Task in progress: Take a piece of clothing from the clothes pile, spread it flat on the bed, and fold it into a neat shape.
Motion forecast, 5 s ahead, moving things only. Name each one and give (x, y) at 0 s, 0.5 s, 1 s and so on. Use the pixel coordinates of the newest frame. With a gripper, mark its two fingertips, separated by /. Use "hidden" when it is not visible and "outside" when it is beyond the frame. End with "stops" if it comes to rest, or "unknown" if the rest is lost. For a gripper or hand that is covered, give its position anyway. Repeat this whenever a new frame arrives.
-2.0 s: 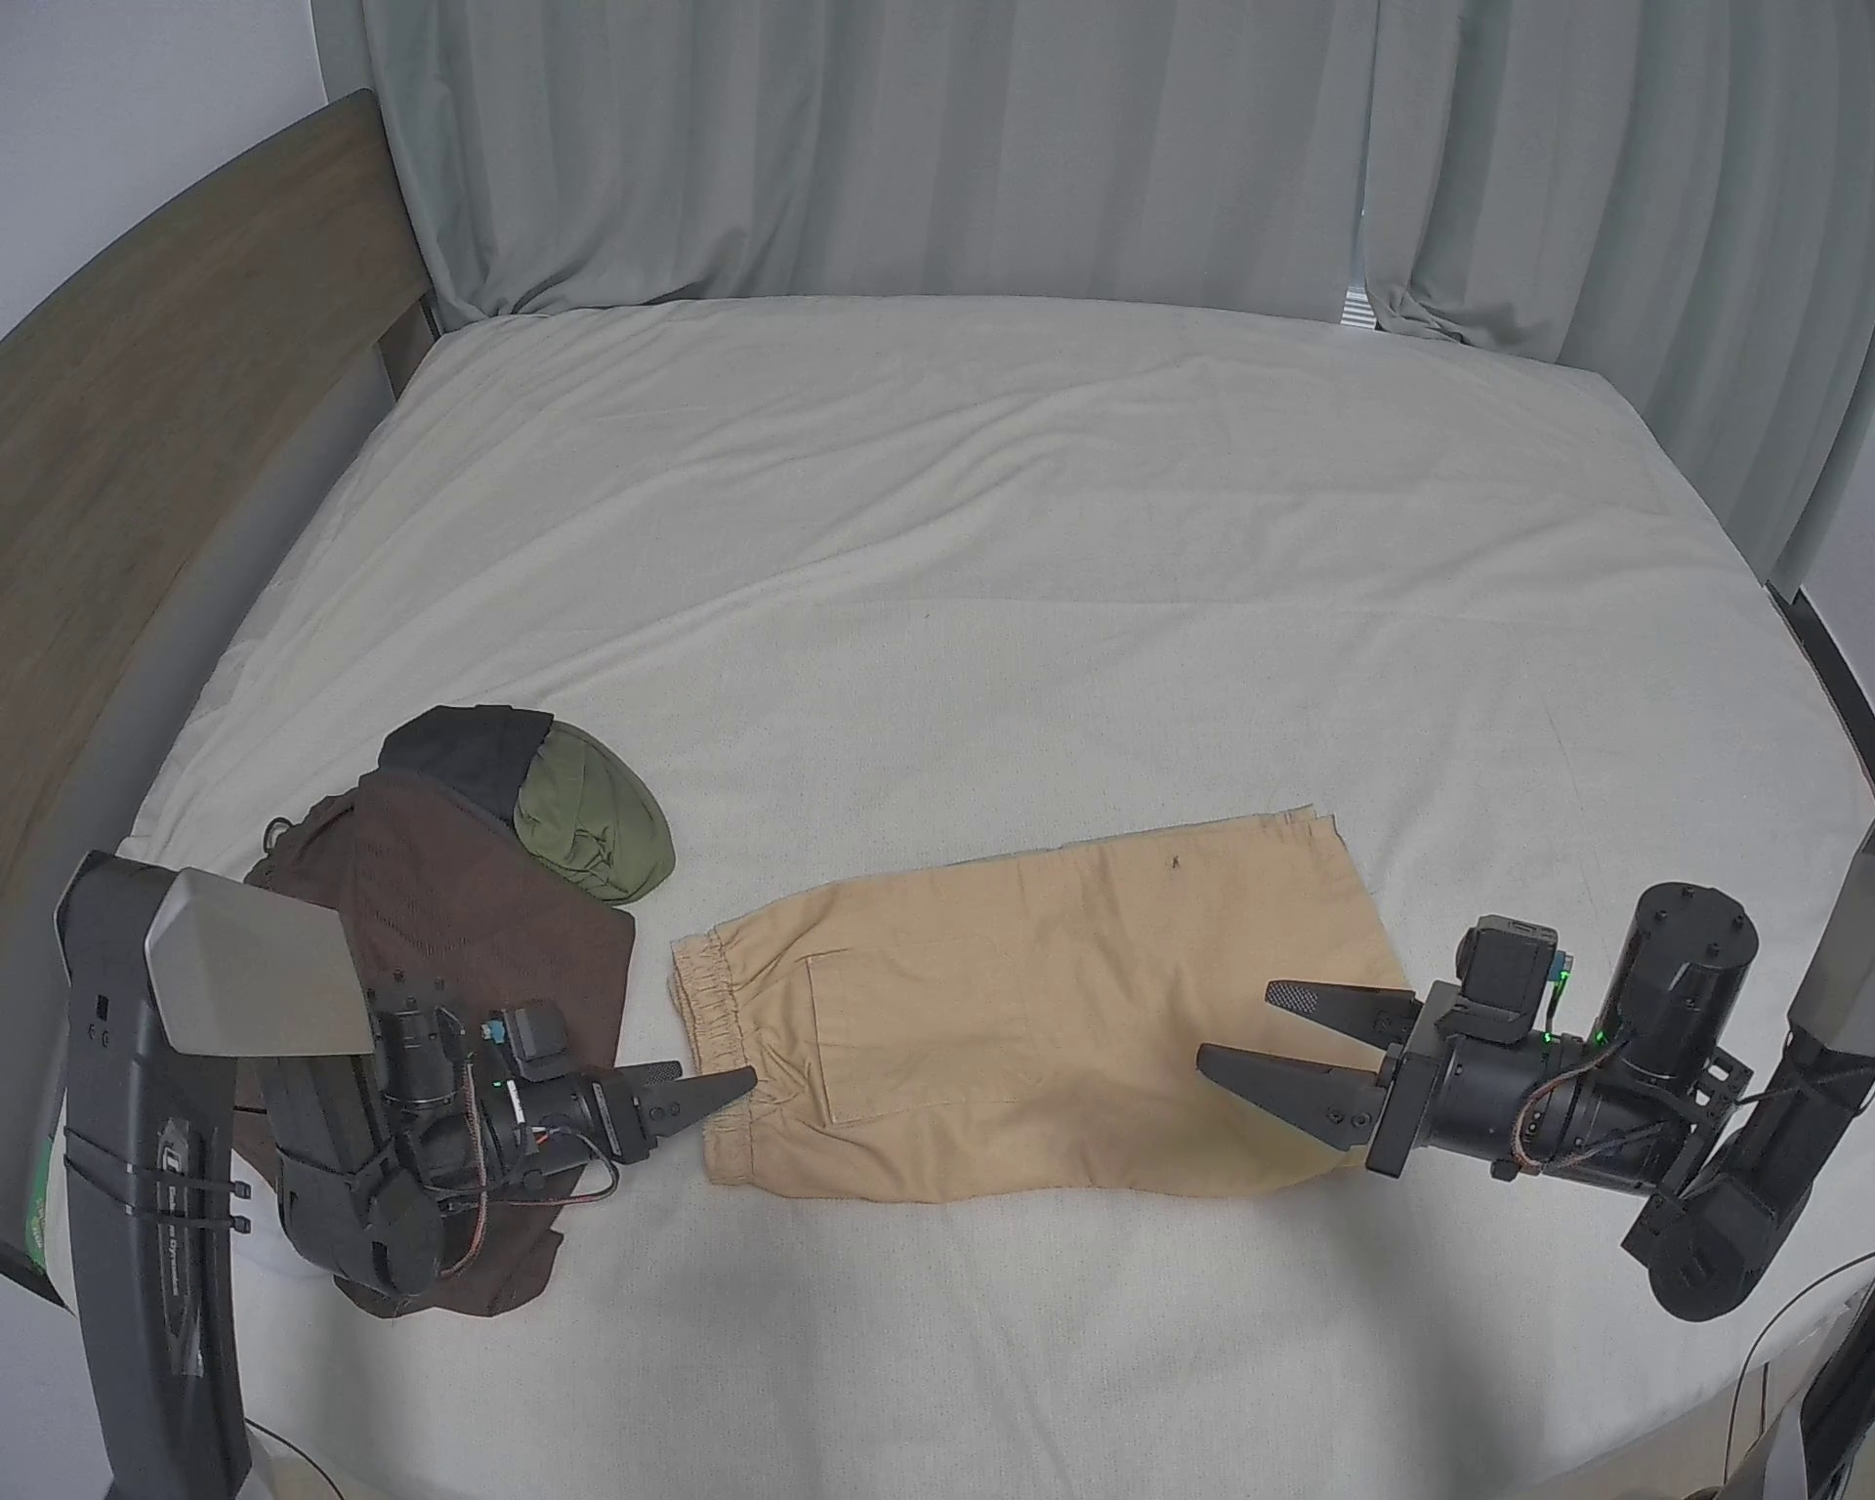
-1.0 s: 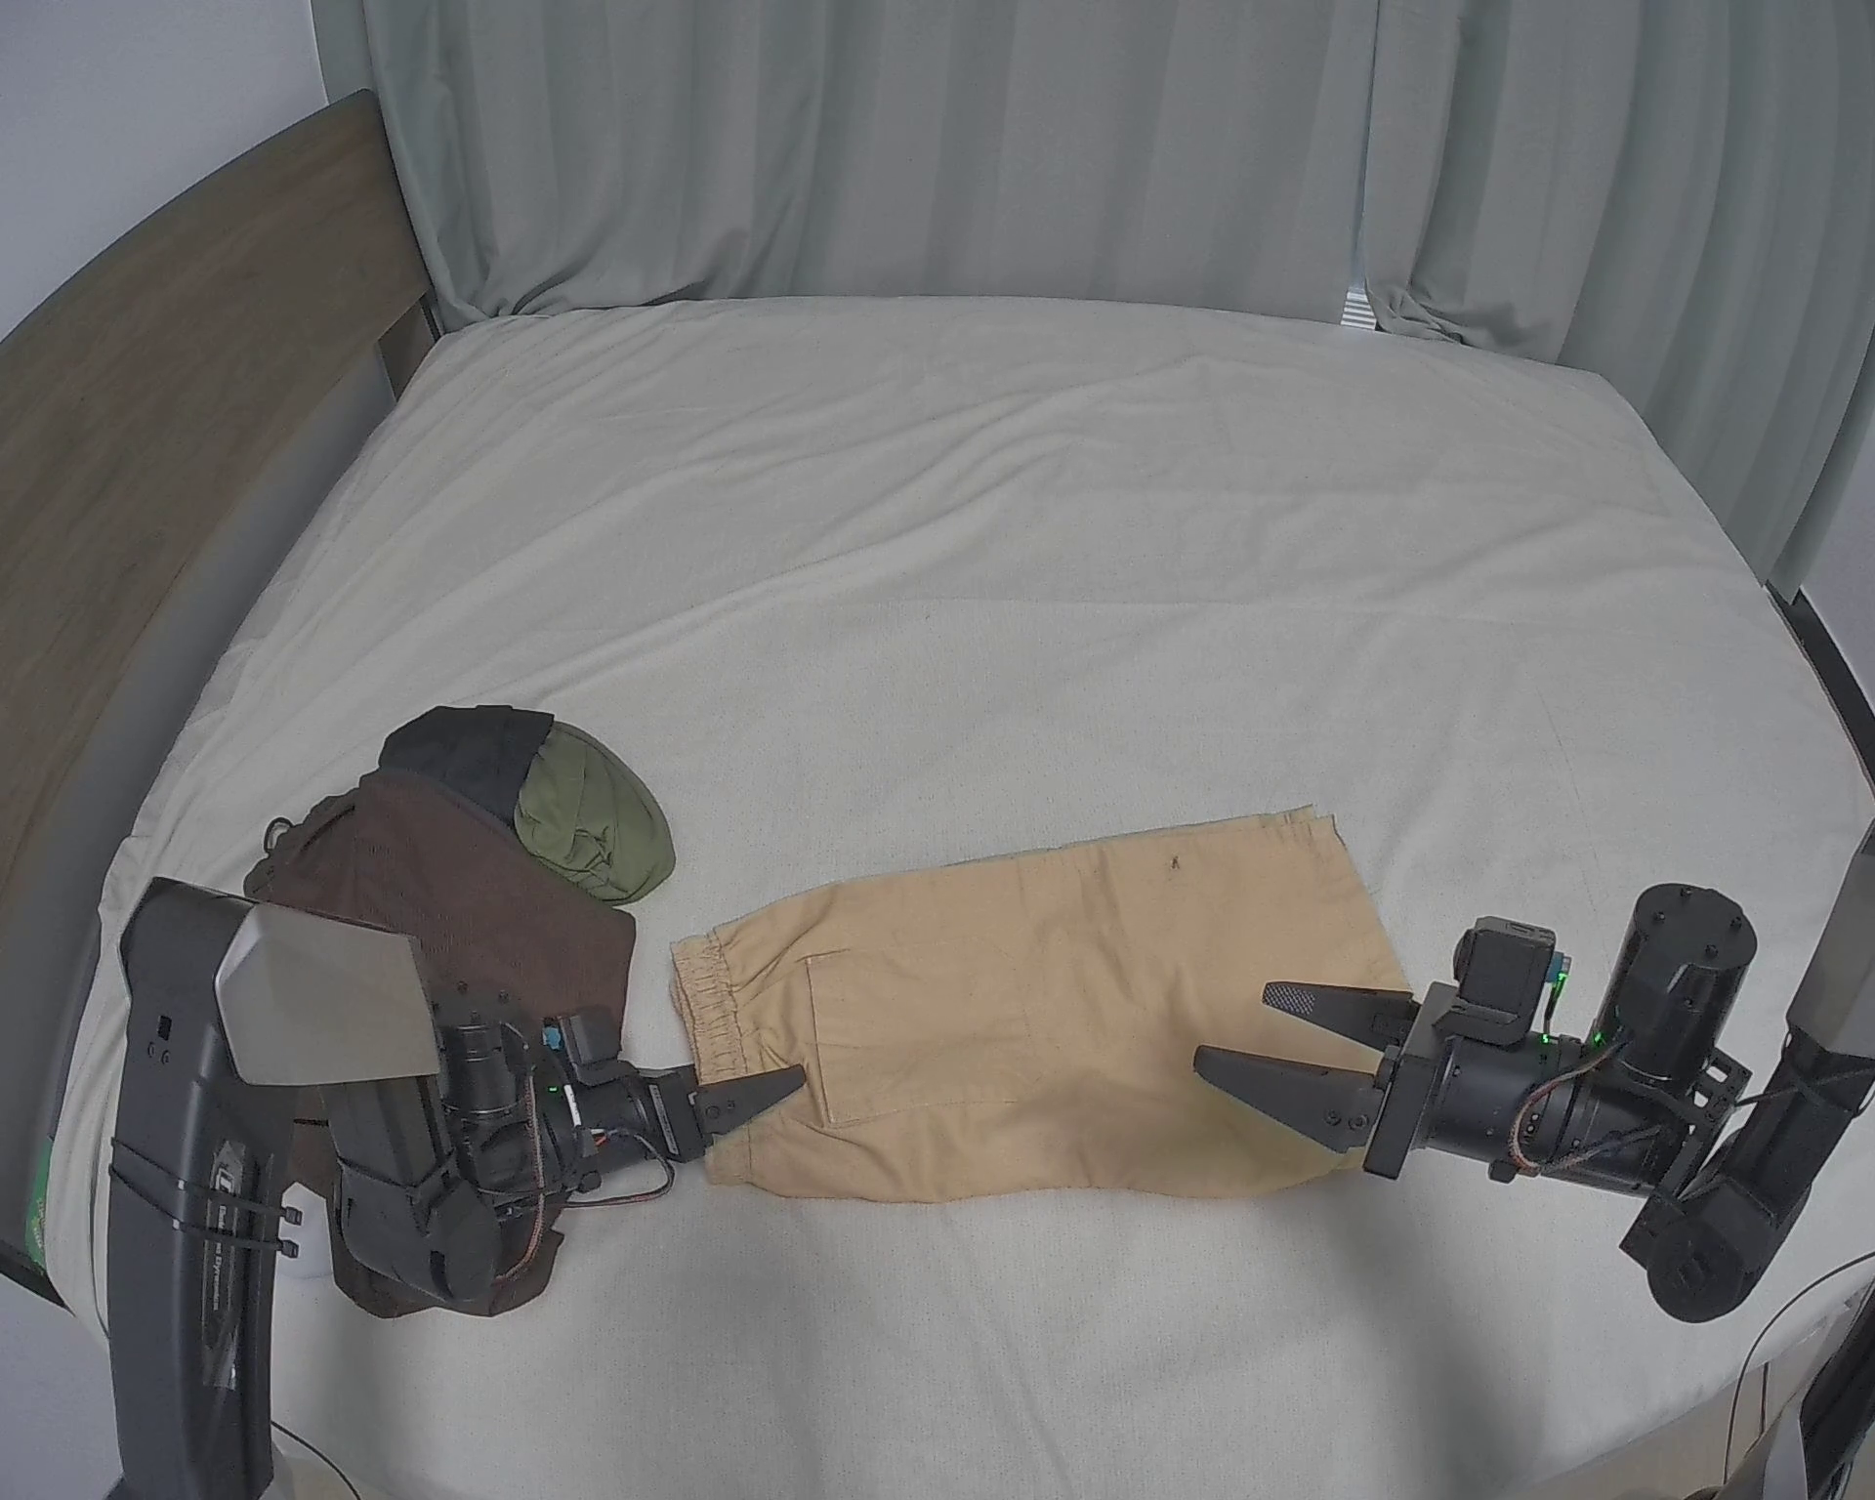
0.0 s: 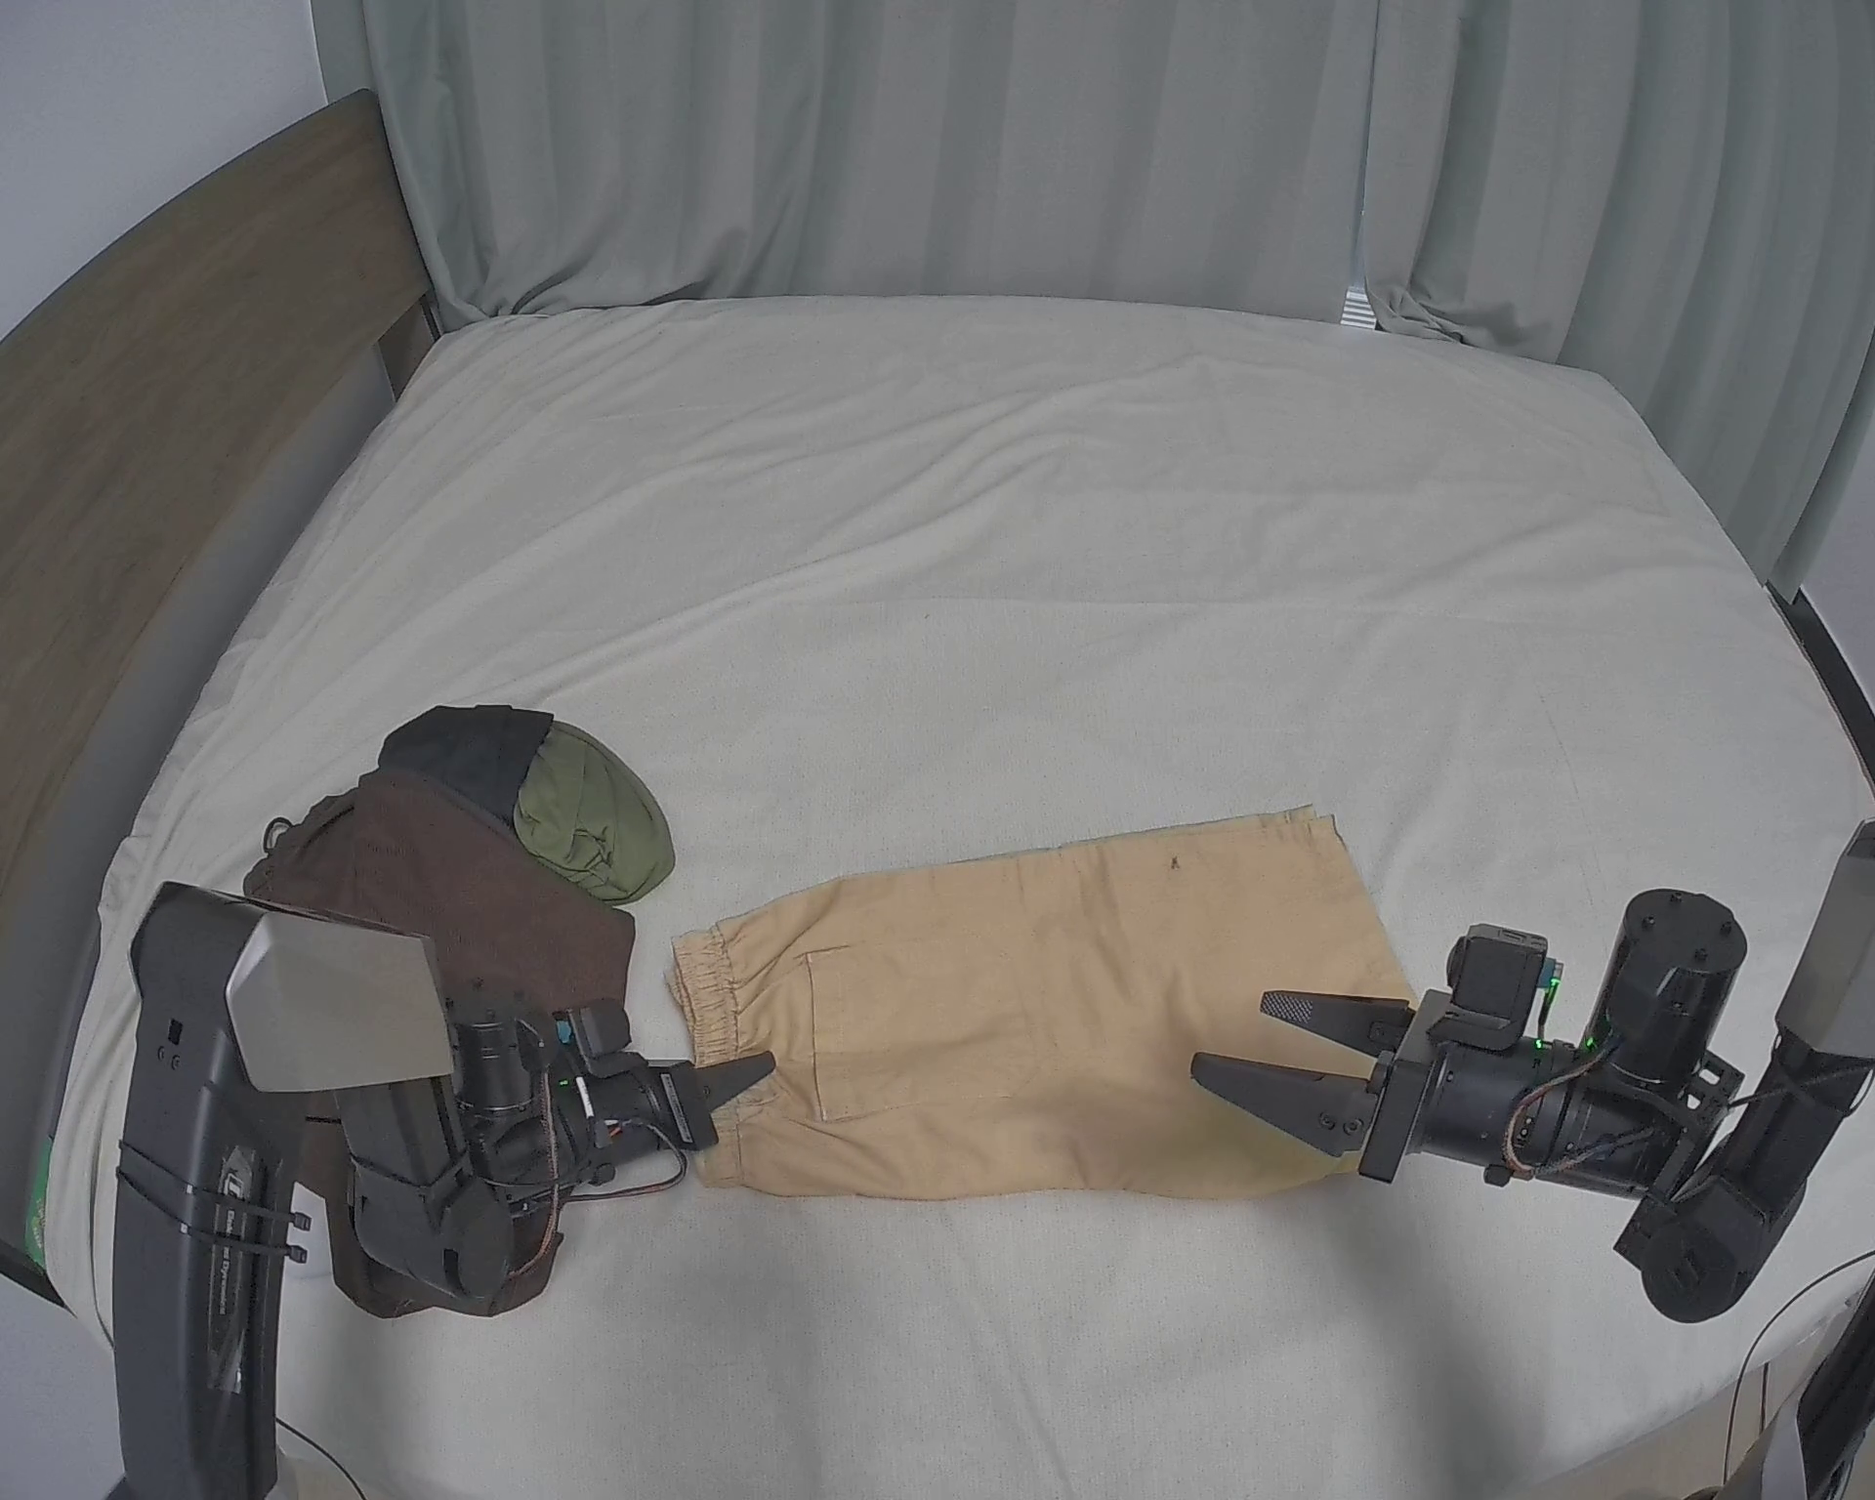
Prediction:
tan shorts: (1043, 1014) (1009, 1023) (967, 1036) (923, 1049) (883, 1058) (891, 1062) (939, 1060) (996, 1055) (1023, 1053) (1042, 1059) (1051, 1068)
robot's left gripper: (755, 1056)/(766, 1057) (705, 1035)/(714, 1035) (663, 1034)/(672, 1035) (602, 1034)/(609, 1035) (544, 1028)/(550, 1029) (580, 1015)/(586, 1017) (699, 985)/(706, 988) (810, 960)/(818, 962) (919, 958)/(928, 958) (991, 985)/(1001, 985) (1049, 1014)/(1059, 1014)
robot's right gripper: (1201, 1054)/(1271, 993) (1209, 1058)/(1280, 1004) (1207, 1064)/(1278, 1011) (1205, 1068)/(1276, 1015) (1203, 1073)/(1275, 1020) (1203, 1072)/(1275, 1020) (1209, 1062)/(1281, 1012) (1232, 1029)/(1302, 985) (1257, 992)/(1327, 955) (1272, 948)/(1341, 917) (1273, 937)/(1342, 907)

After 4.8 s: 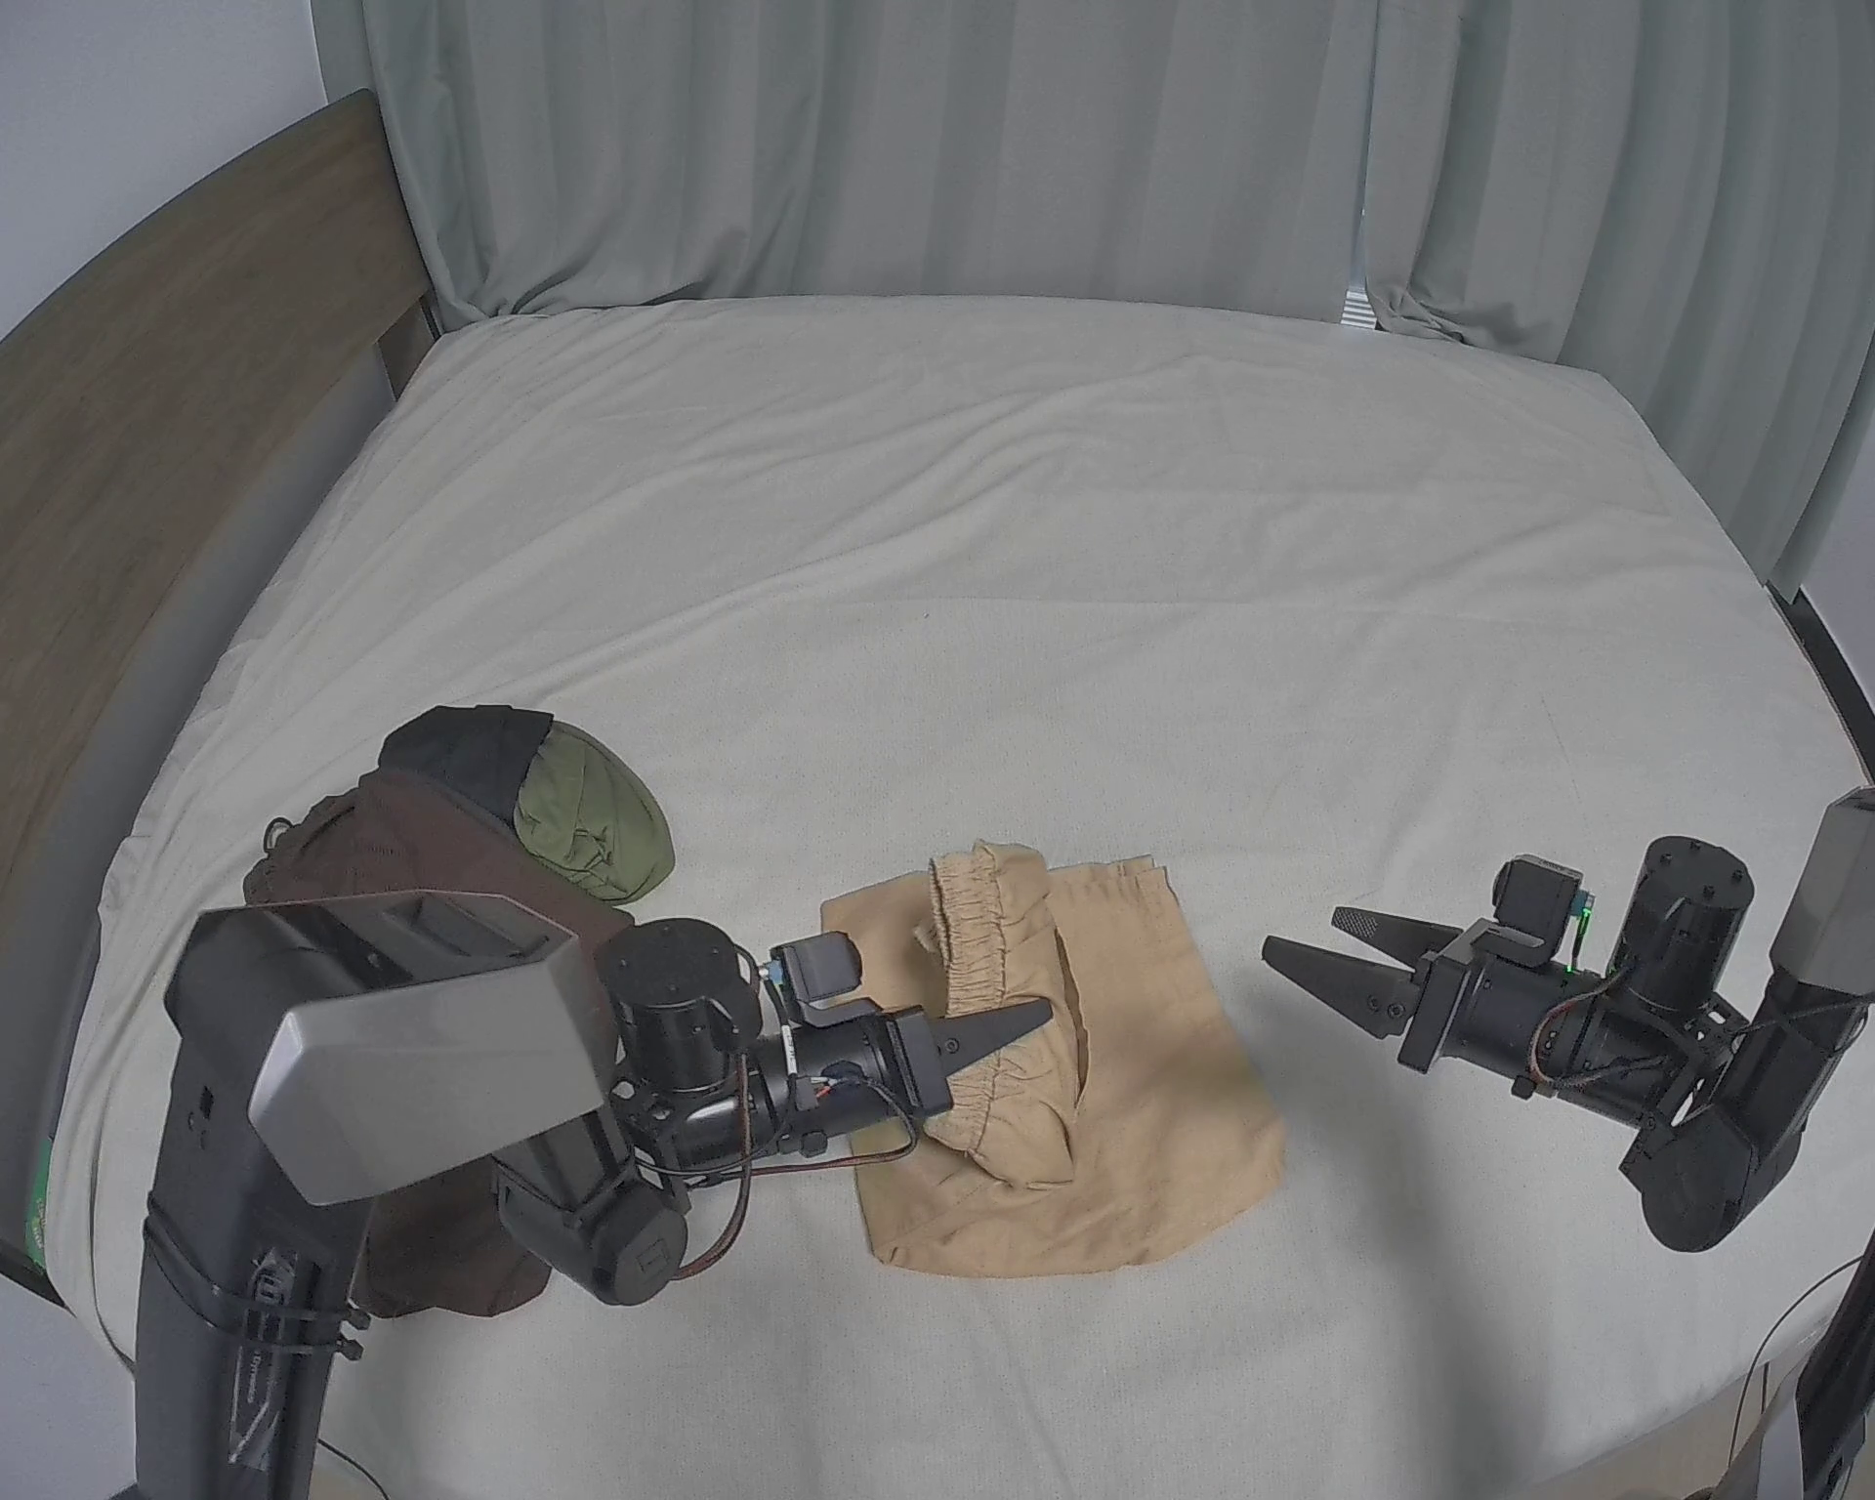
robot's left gripper: (1030, 1005)/(1040, 1004) (1057, 1027)/(1073, 1026) (1015, 1009)/(1089, 1003) (909, 922)/(988, 925) (729, 860)/(820, 945) (623, 889)/(688, 1033) (608, 944)/(662, 1121) (606, 959)/(661, 1136) (615, 974)/(669, 1153) stops
robot's right gripper: (1273, 939)/(1342, 909) (1273, 934)/(1342, 904) (1273, 936)/(1342, 905) (1264, 947)/(1335, 915) (1255, 967)/(1328, 932) (1259, 1029)/(1336, 995) (1234, 1089)/(1321, 1067) (1223, 1115)/(1314, 1112) (1180, 1123)/(1268, 1138) (1138, 1126)/(1223, 1150) (1147, 1124)/(1162, 1129)

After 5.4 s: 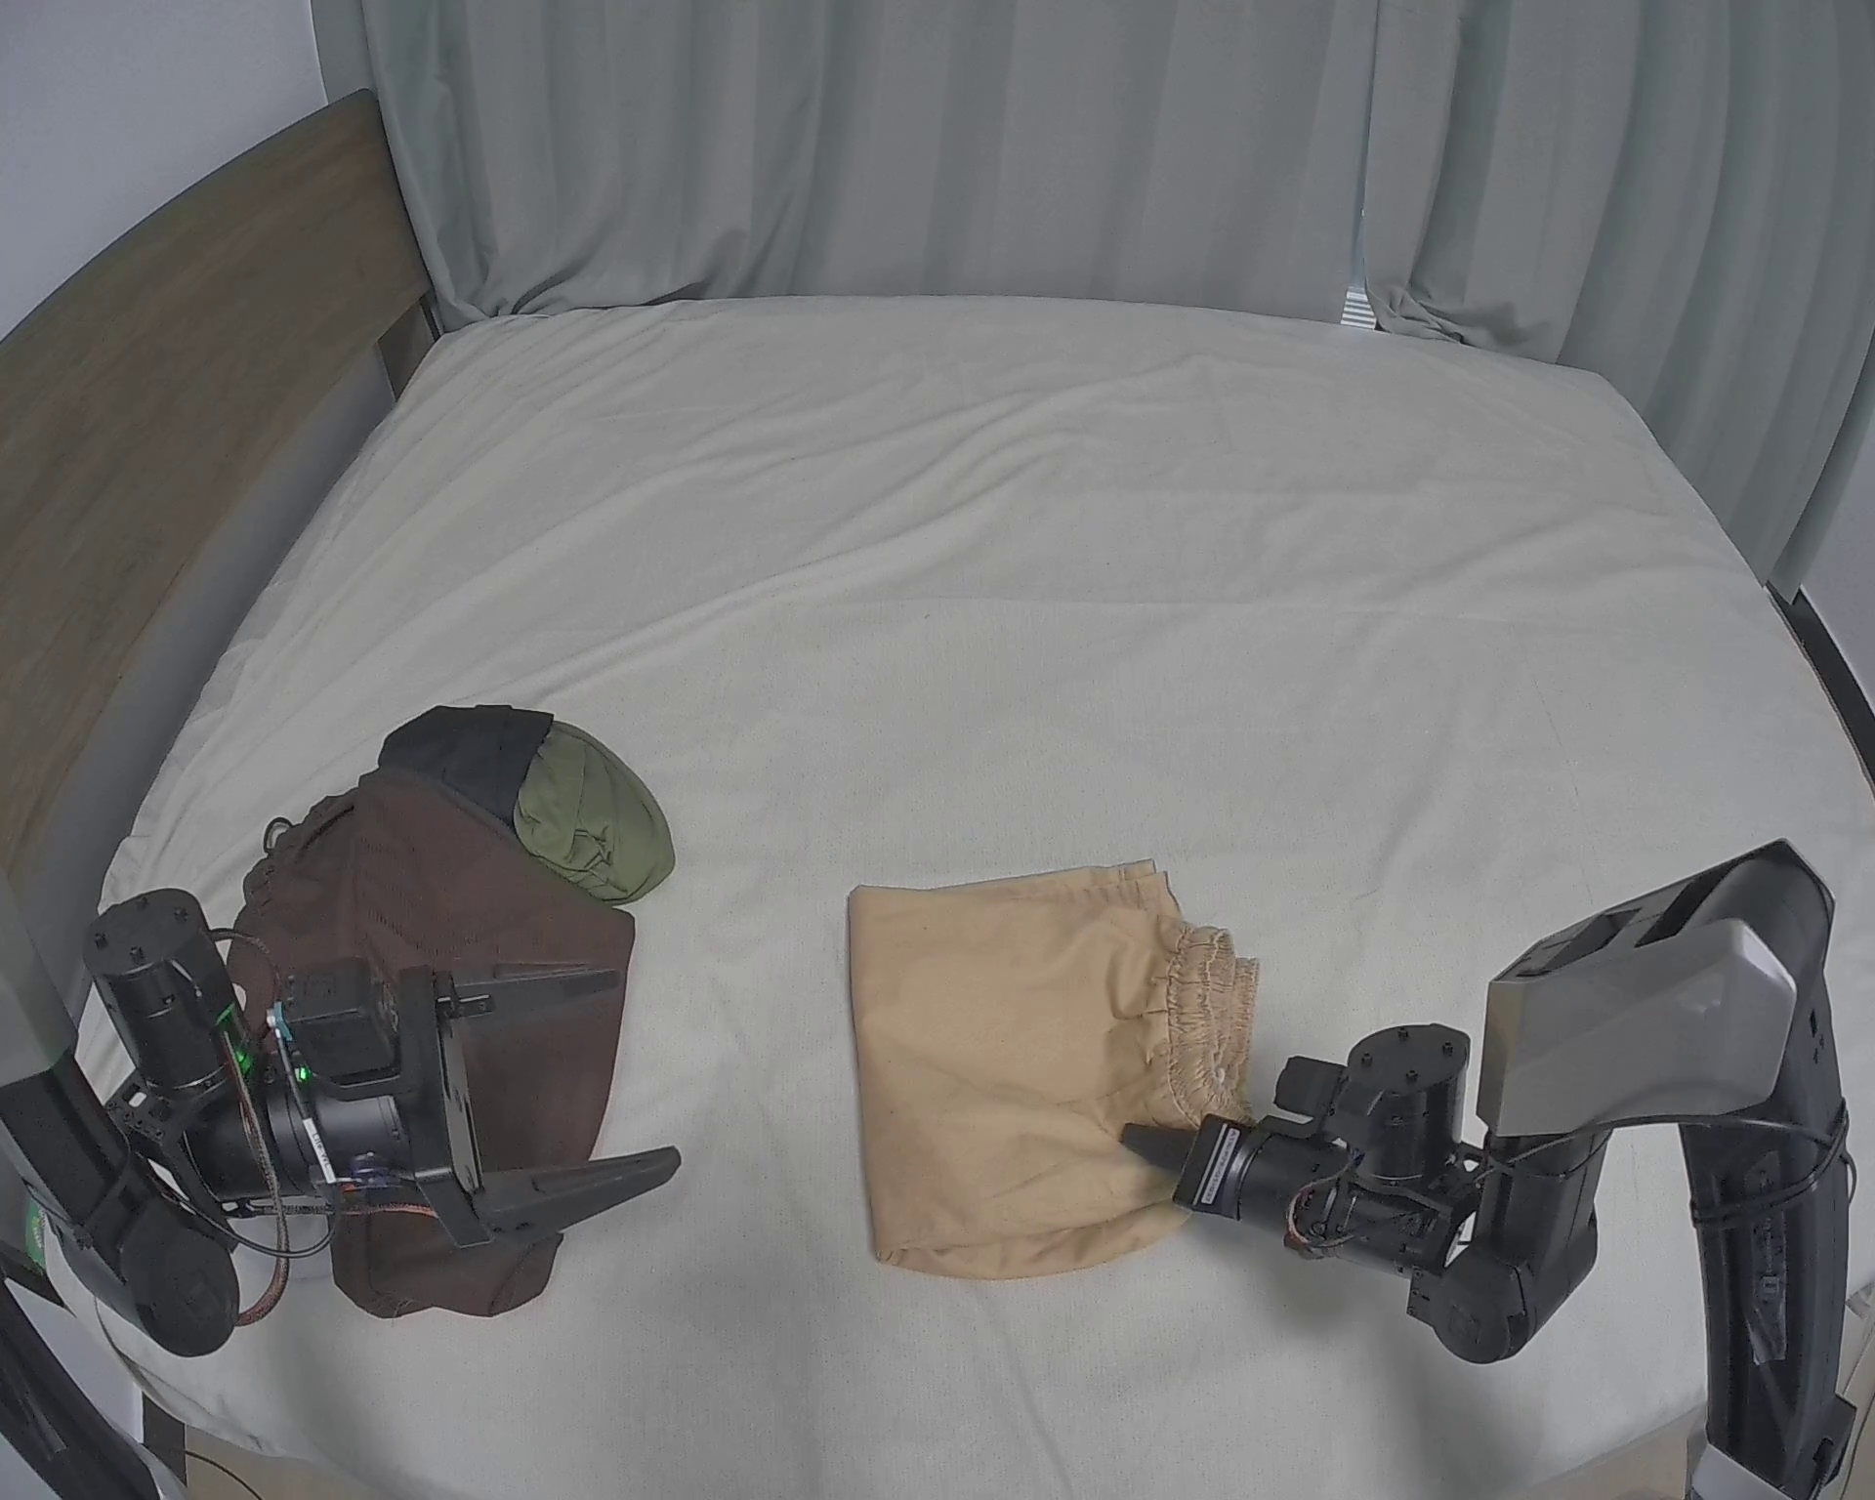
tan shorts: (1040, 1066) (1028, 1037) (1051, 962) (1065, 846) (1104, 773) (1099, 738) (1084, 721) (1069, 706) (1060, 750) (1075, 806) (1090, 812)
robot's left gripper: (613, 975)/(668, 1153) (621, 995)/(674, 1174) (628, 1002)/(681, 1185) (628, 1007)/(680, 1191) (628, 1010)/(681, 1191) (630, 1013)/(682, 1194) (631, 1021)/(683, 1201) stops
robot's right gripper: (1130, 1126)/(1143, 1129) (1106, 1026)/(1118, 1029) (1104, 930)/(1116, 934) (1110, 771)/(1120, 777) (1154, 691)/(1162, 698) (1147, 658)/(1154, 665) (1129, 610)/(1137, 617) (1105, 587)/(1113, 595) (1108, 674)/(1117, 680) (1124, 799)/(1133, 804) (1122, 819)/(1185, 852)

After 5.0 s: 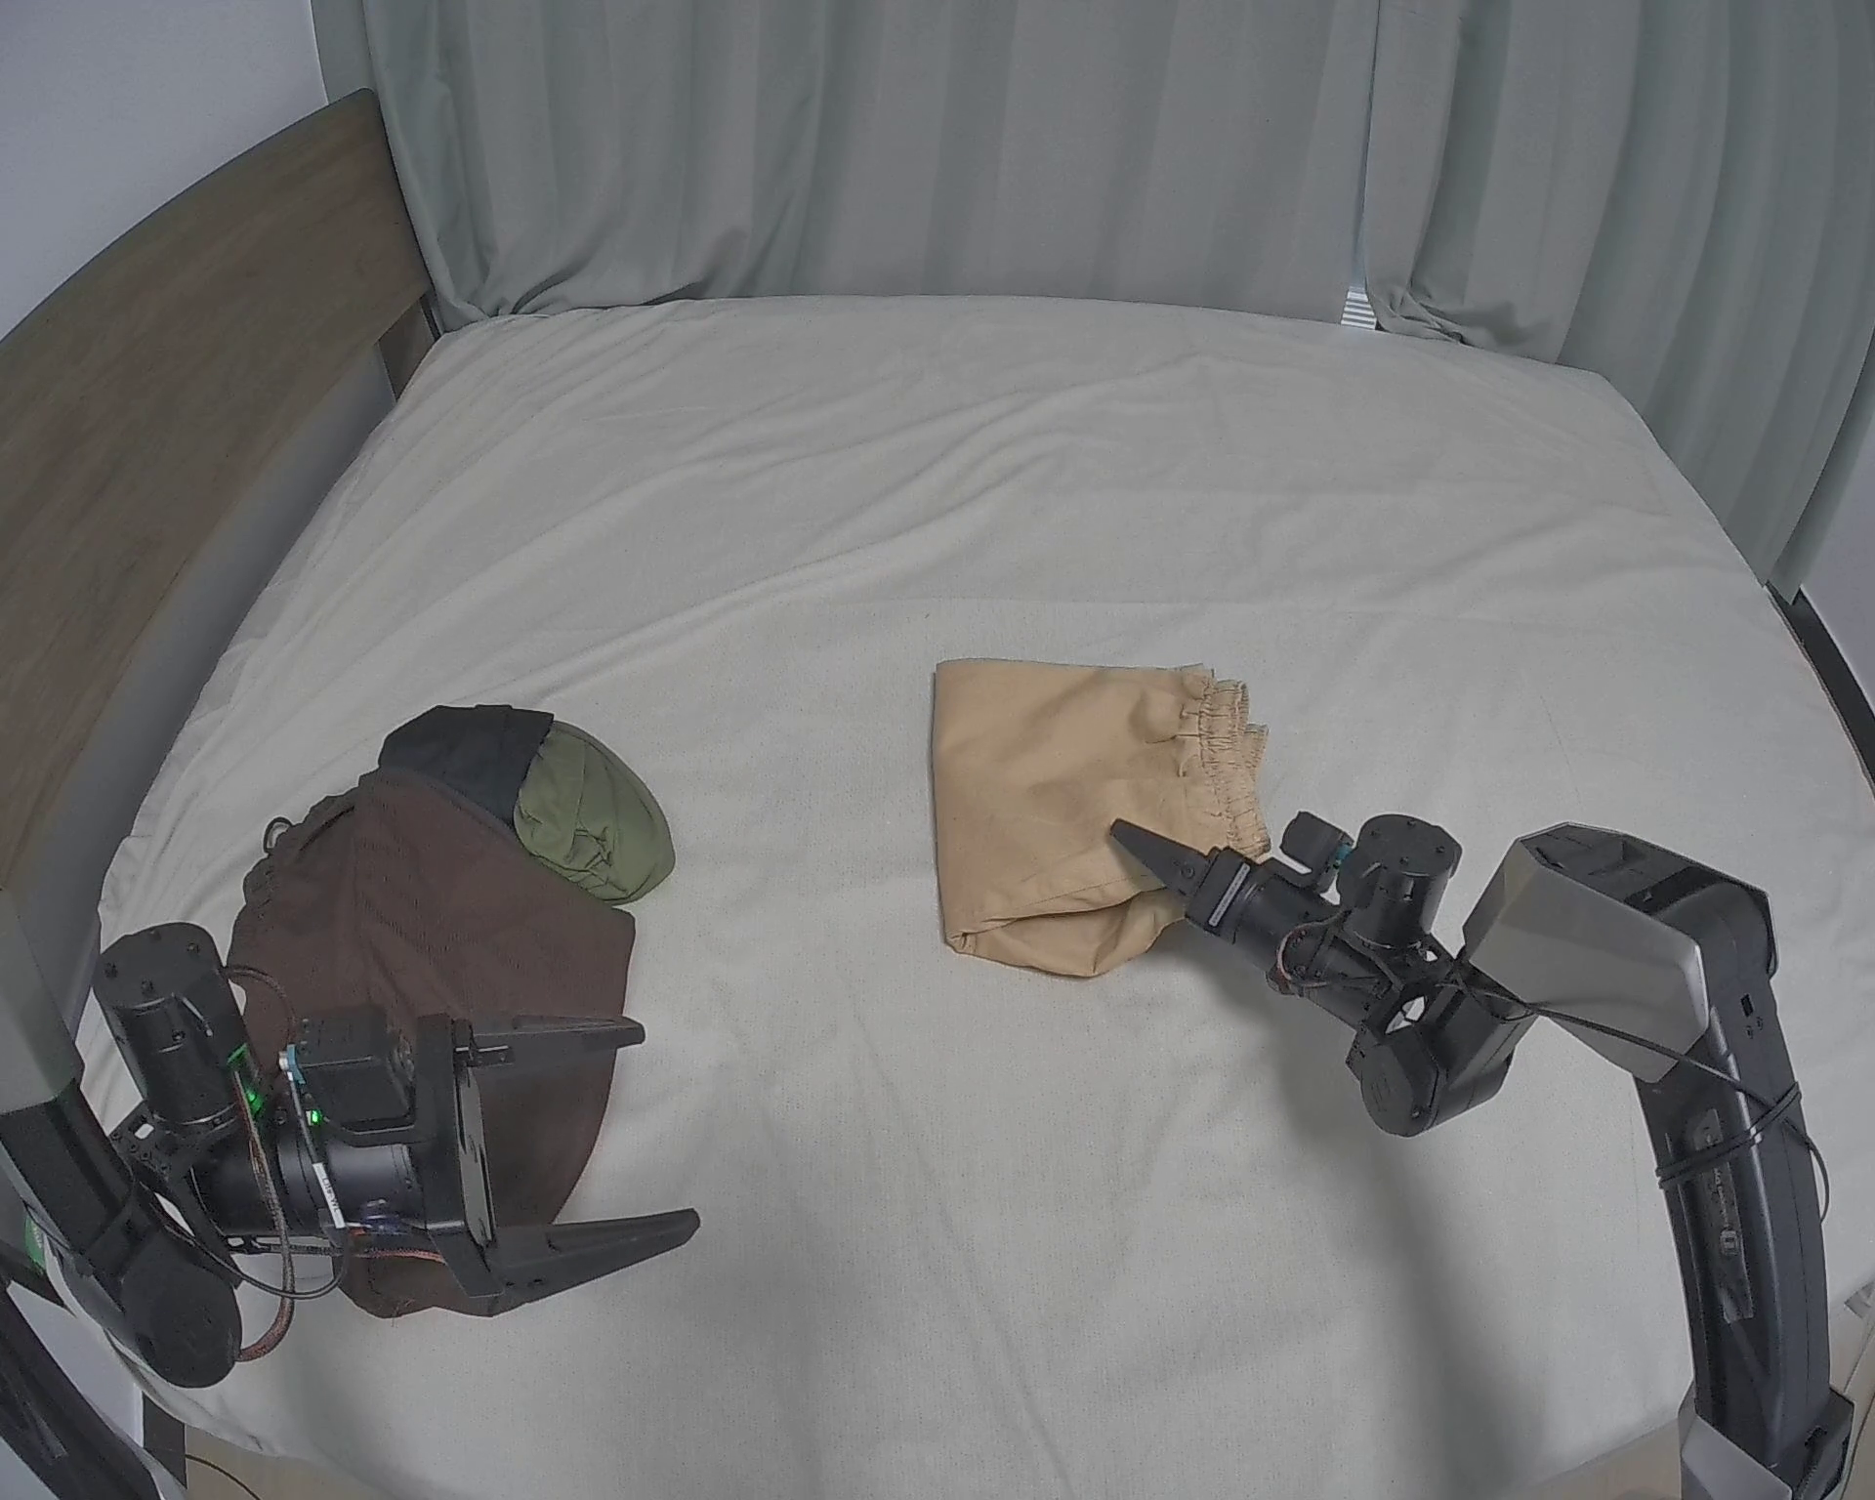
robot's left gripper: (637, 1031)/(687, 1215) (635, 1028)/(686, 1211) (638, 1027)/(688, 1211) (639, 1029)/(690, 1210) (642, 1020)/(691, 1205) (652, 979)/(673, 1208) (686, 1160)/(691, 1492) (479, 972)/(536, 1289) (321, 952)/(389, 1246) (256, 1271)/outside (164, 1282)/(304, 1448)
robot's right gripper: (1122, 819)/(1185, 852) (1078, 973)/(1157, 982) (1056, 777)/(1122, 795) (1108, 798)/(1173, 817) (1130, 821)/(1195, 837) (1252, 711)/(1338, 697) (1554, 780)/(1638, 721) (1764, 898)/(1829, 811) (1810, 1168)/outside (1833, 1220)/outside (1781, 1240)/outside

